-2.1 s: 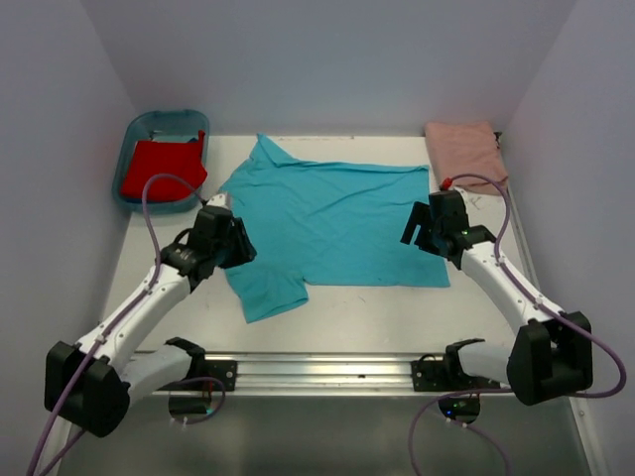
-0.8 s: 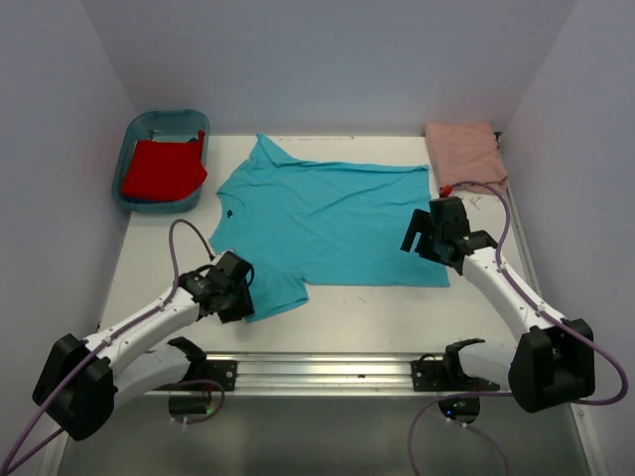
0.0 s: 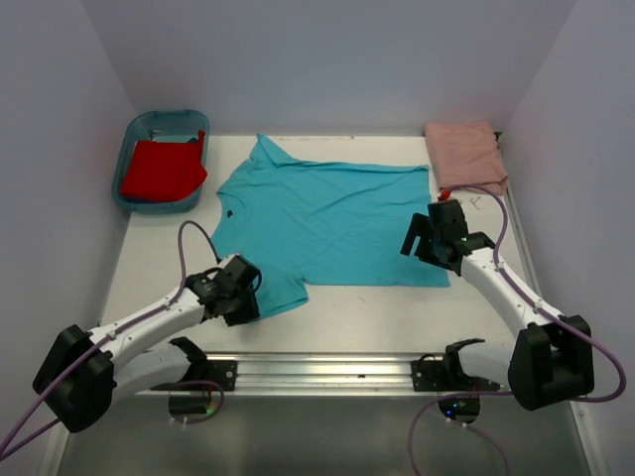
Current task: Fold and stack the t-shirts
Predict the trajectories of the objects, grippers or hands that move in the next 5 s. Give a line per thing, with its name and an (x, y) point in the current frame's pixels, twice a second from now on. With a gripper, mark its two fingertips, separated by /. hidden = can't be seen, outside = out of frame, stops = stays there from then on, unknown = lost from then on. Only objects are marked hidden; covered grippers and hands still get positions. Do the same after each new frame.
turquoise t-shirt: (322, 225) (322, 225) (322, 225) (322, 225) (323, 224) (324, 222) (324, 222) (324, 222) (324, 222) (324, 217) (324, 211)
robot's left gripper: (248, 320)/(258, 316) (242, 316)/(254, 312) (242, 320)/(254, 315) (252, 315)/(252, 315) (259, 286)/(259, 286) (253, 278)/(253, 278) (251, 276)/(251, 276) (250, 276)/(250, 276) (242, 269)/(242, 269) (238, 246)/(238, 246) (226, 230)/(226, 230)
robot's right gripper: (405, 250)/(434, 259) (404, 251)/(433, 261) (404, 251)/(433, 261) (404, 252)/(432, 261) (431, 253)/(461, 272) (440, 276)/(458, 296) (444, 278)/(449, 284) (449, 278)/(450, 278) (448, 276)/(448, 277) (449, 264)/(449, 264) (450, 245)/(450, 245)

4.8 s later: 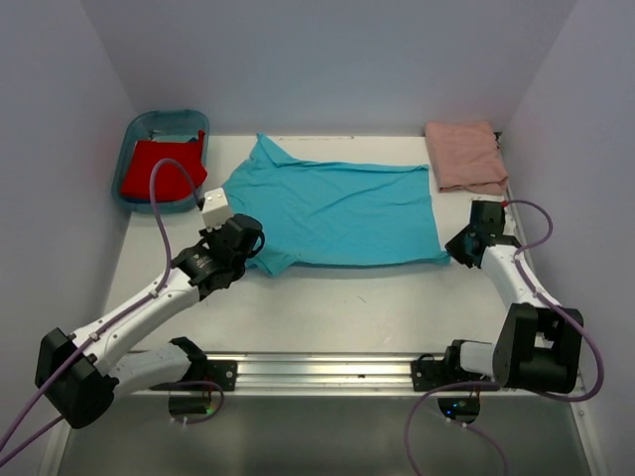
robot's left gripper: (230, 237)/(230, 237) (234, 228)/(234, 228) (231, 223)/(231, 223) (226, 220)/(226, 220) (228, 217)/(228, 217) (230, 209)/(230, 209) (233, 206)/(233, 206) (234, 204)/(235, 204) (221, 193)/(250, 182) (267, 221)/(267, 221) (274, 235)/(274, 235)
robot's right gripper: (451, 252)/(451, 252) (448, 241)/(448, 242) (444, 229)/(445, 229) (440, 223)/(440, 224) (438, 217)/(438, 217) (437, 214)/(437, 214) (434, 211)/(434, 211) (433, 209)/(435, 210) (419, 188)/(441, 204) (405, 209)/(405, 209) (396, 227)/(396, 228)

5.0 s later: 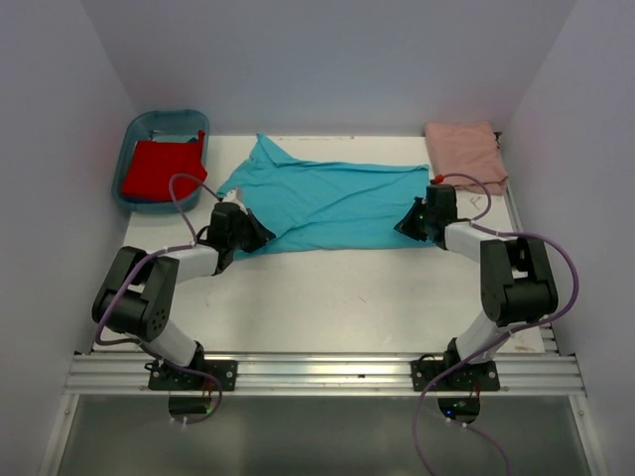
robot's left gripper: (274, 235)/(274, 235) (264, 240)/(273, 235) (268, 235)/(276, 230) (270, 237)/(277, 232) (270, 239)/(277, 234) (270, 238)/(278, 231) (271, 238)/(277, 233) (274, 235)/(274, 235) (279, 209)/(279, 209) (291, 207)/(291, 207) (272, 202)/(292, 195)

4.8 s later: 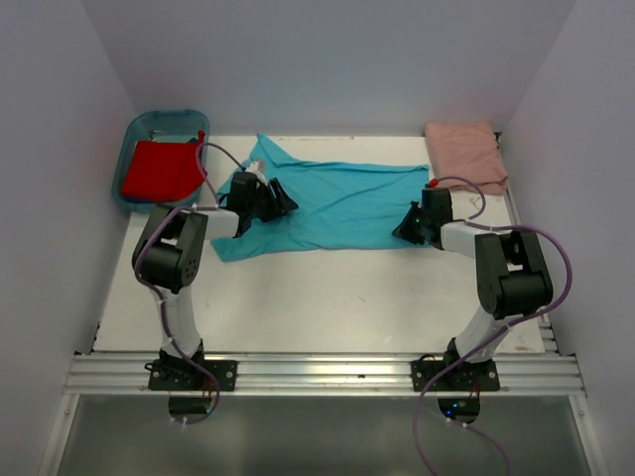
turquoise t-shirt: (322, 203) (322, 203) (322, 206) (322, 212) (322, 220) (324, 236) (326, 248) (328, 256) stops
robot's left gripper: (284, 210)/(297, 205) (261, 212)/(281, 207) (266, 244)/(266, 244) (259, 246)/(259, 246) (251, 269)/(251, 269) (248, 291)/(248, 291) (249, 295)/(250, 295) (246, 215)/(269, 207) (256, 157)/(278, 152) (258, 172)/(278, 169) (257, 174)/(274, 170)
robot's right gripper: (394, 232)/(394, 232) (394, 232)/(395, 232) (395, 232)/(395, 232) (399, 234)/(399, 234) (403, 248)/(403, 248) (409, 277)/(409, 277) (415, 287)/(415, 287) (408, 235)/(429, 243) (406, 225)/(433, 235) stops

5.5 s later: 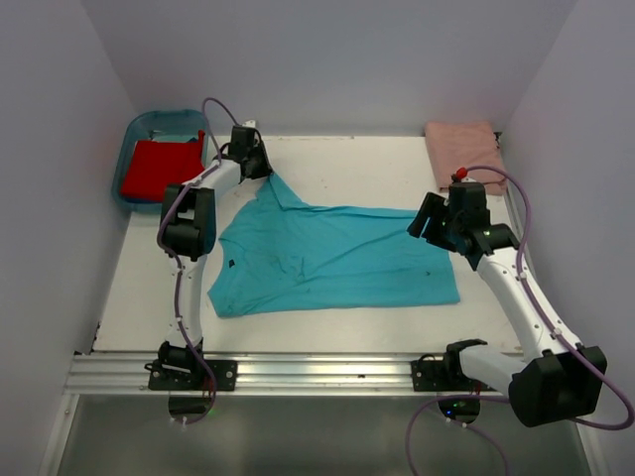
robot's left gripper: (269, 173)/(272, 172) (267, 174)/(267, 174) (265, 156)/(265, 156) (268, 185)/(268, 185) stops
robot's right gripper: (410, 228)/(432, 237) (439, 231)/(440, 231) (443, 221)/(460, 233) (438, 213)/(450, 225) (438, 210)/(445, 220) (441, 211)/(447, 219) (442, 208)/(447, 216) (444, 210)/(445, 212) (443, 204)/(448, 210) stops

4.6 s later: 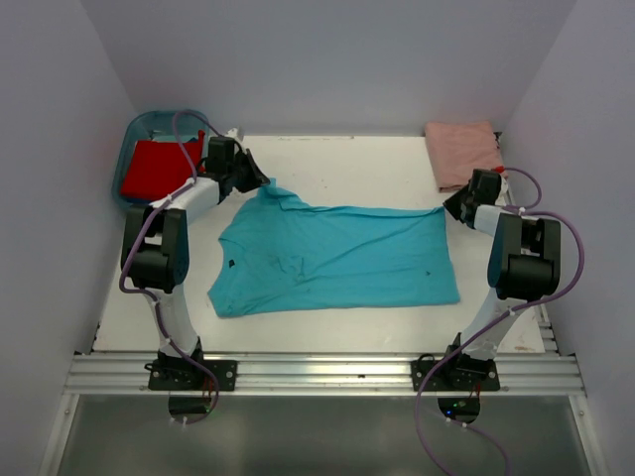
turquoise t-shirt: (328, 256) (328, 256) (329, 256) (329, 256) (329, 257) (330, 262) (331, 269) stops
robot's left gripper: (269, 181)/(269, 181) (269, 181)/(269, 181) (269, 181)/(269, 181) (268, 176)/(268, 176) (266, 179)/(266, 179) (243, 203)/(243, 203) (239, 258)/(239, 258) (235, 271)/(235, 271) (234, 278)/(234, 278) (221, 271)/(243, 255) (252, 246)/(252, 246)
robot's right gripper: (445, 203)/(447, 206) (444, 206)/(447, 210) (445, 211)/(445, 211) (449, 202)/(449, 202) (449, 205)/(449, 205) (455, 219)/(455, 219) (458, 230)/(458, 230) (456, 234)/(457, 235) (456, 241)/(456, 242) (442, 235)/(456, 246) (362, 245)/(362, 245)

